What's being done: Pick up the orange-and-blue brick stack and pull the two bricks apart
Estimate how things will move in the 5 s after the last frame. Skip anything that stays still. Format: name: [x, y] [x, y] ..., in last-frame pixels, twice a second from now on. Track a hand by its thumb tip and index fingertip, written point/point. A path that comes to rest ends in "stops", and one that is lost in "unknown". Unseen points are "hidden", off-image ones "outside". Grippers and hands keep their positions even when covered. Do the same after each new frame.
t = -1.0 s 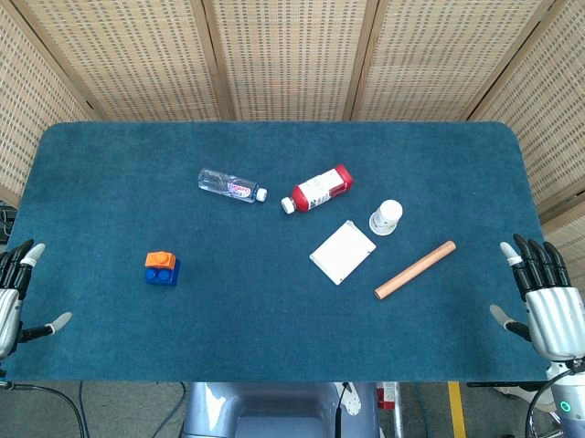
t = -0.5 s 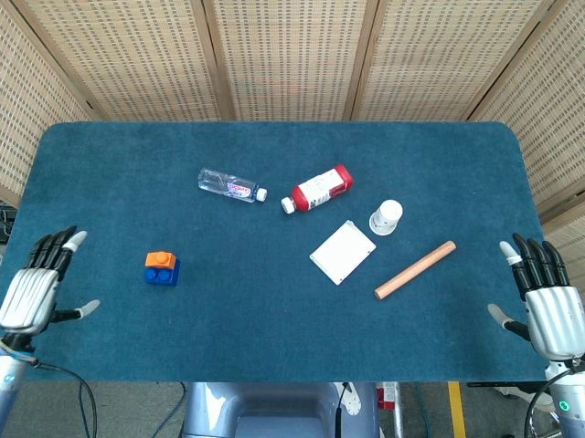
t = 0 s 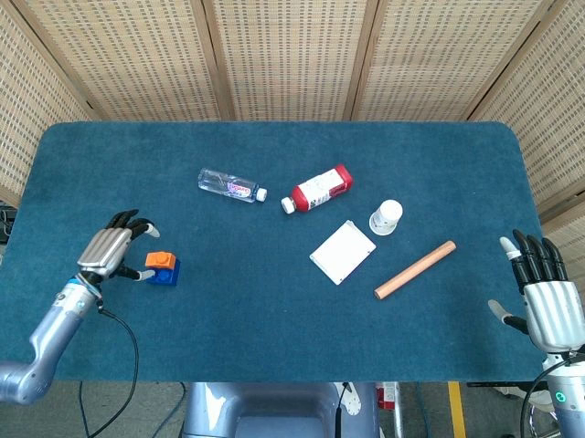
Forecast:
orange toy brick: [160, 260] [160, 260] [161, 259] [158, 252] [163, 226] [203, 201] [253, 196] [283, 202] stops
blue toy brick: [163, 272] [163, 272] [163, 272] [164, 265] [175, 240] [222, 218] [273, 214] [304, 218] stops
left robot hand: [154, 272]/[158, 235] [159, 268]/[165, 236] [164, 268]/[169, 242] [163, 259]/[166, 240] [165, 235]/[165, 216] [202, 212]/[206, 192] [251, 207]/[256, 187] [282, 212]/[287, 193] stops
right robot hand: [489, 301]/[502, 238] [486, 301]/[498, 239] [488, 300]/[501, 238] [487, 299]/[501, 237] [478, 297]/[488, 234] [442, 273]/[442, 205] [408, 248]/[406, 177] [358, 244]/[348, 172] [322, 244]/[305, 181] [310, 242]/[300, 199] [310, 239]/[302, 196]

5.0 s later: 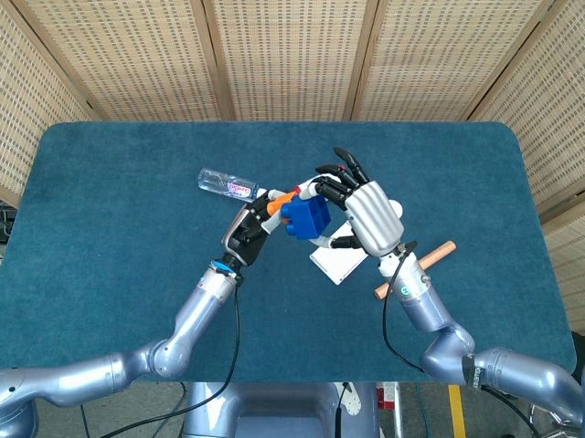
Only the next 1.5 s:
orange toy brick: [283, 204] [241, 192] [184, 190] [154, 201]
blue toy brick: [307, 217] [335, 209] [362, 216] [370, 227]
left robot hand: [281, 212]/[284, 194] [237, 194]/[237, 176] [185, 197]/[183, 176] [156, 211]/[155, 189]
right robot hand: [310, 239]/[302, 196] [339, 232]/[331, 189] [366, 237]/[354, 192] [375, 245]/[358, 194]

